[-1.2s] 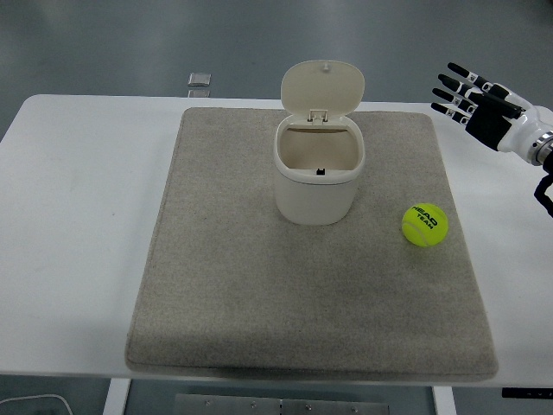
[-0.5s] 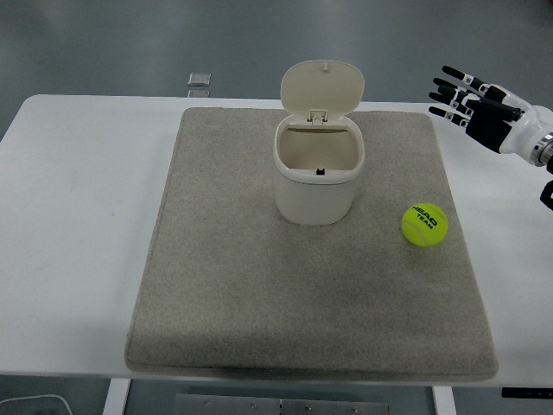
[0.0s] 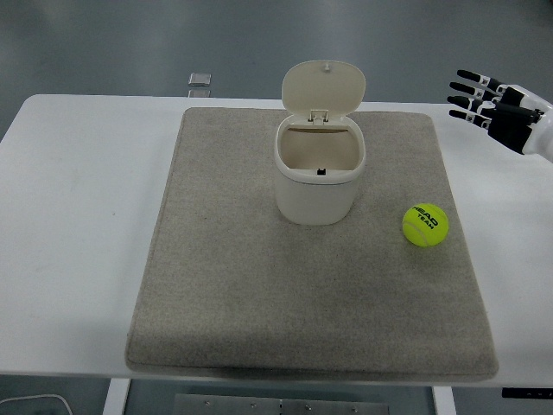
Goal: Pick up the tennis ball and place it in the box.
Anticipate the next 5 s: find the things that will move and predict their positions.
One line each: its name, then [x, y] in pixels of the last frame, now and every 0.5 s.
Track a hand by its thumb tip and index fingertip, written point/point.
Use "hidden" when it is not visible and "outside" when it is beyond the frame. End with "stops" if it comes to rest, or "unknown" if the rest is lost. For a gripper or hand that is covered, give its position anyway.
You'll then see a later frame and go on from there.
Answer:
yellow tennis ball: [425, 225] [425, 225] [425, 225] [425, 225] [425, 225] [425, 225] [426, 226] [425, 214] [409, 173] [365, 153] [330, 141]
black and white robot hand: [482, 112]/[458, 73] [469, 131]/[464, 90] [472, 183]/[447, 129] [459, 224]/[421, 168] [445, 242]/[407, 191] [438, 250]/[400, 201] [434, 249]/[401, 210] [432, 236]/[401, 201] [417, 197]/[383, 158] [373, 178]/[337, 138] [338, 165]/[302, 125]

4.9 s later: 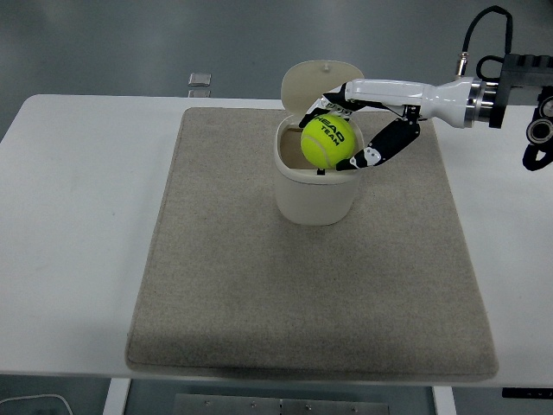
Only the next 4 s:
yellow tennis ball: [328, 142] [334, 137] [334, 145] [330, 152] [316, 164] [300, 169] stops
black and white robot hand: [337, 167]/[300, 126] [342, 161]/[308, 120] [340, 170]/[307, 130] [343, 170]/[306, 125] [357, 171]/[315, 119] [389, 154]/[355, 103] [418, 105]/[411, 65] [444, 100]/[420, 63] [447, 100]/[423, 72]

